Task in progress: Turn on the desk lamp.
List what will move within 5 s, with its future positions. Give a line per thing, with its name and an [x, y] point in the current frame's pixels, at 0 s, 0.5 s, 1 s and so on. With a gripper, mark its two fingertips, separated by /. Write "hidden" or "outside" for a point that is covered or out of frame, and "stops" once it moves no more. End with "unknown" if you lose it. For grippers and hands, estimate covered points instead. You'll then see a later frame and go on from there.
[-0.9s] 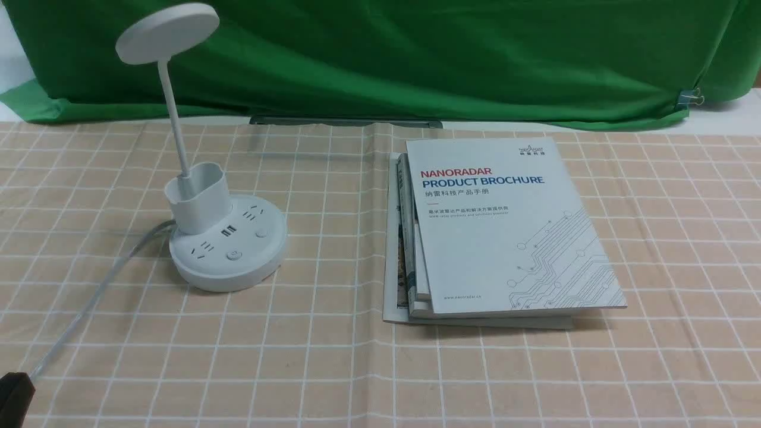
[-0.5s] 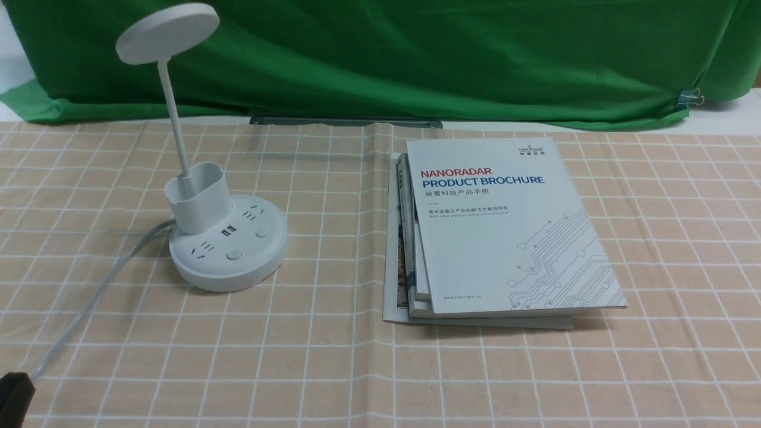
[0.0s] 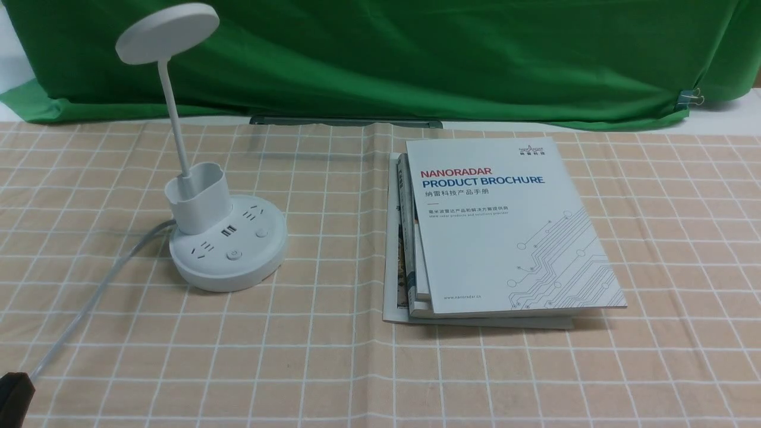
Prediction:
robot's left gripper: [29, 381]/[29, 381] outside outside [164, 307]/[164, 307] [254, 271]/[254, 271] [272, 217]/[272, 217] [281, 209]/[281, 209] [280, 210]/[280, 210] [280, 212]/[280, 212] [282, 224]/[282, 224] [288, 231]/[288, 231]

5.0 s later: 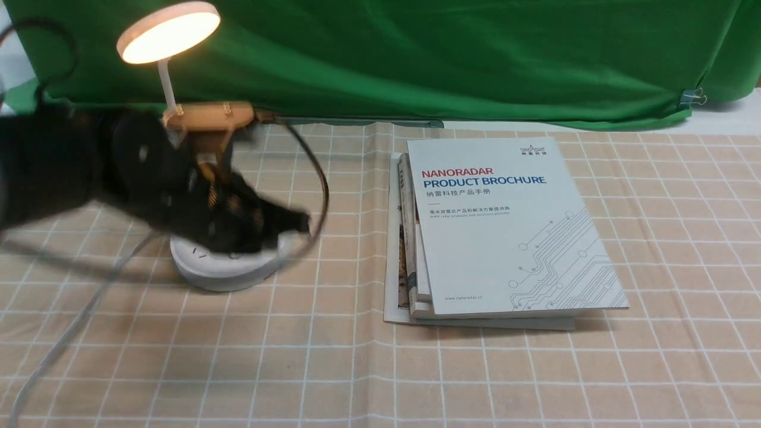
robot's left gripper: [288, 231]/[288, 231] [271, 243]/[271, 243] [240, 235]/[240, 235] [85, 312]/[85, 312] [17, 355]/[17, 355] [32, 381]/[32, 381] [32, 381]/[32, 381] [34, 382]/[34, 382] stops

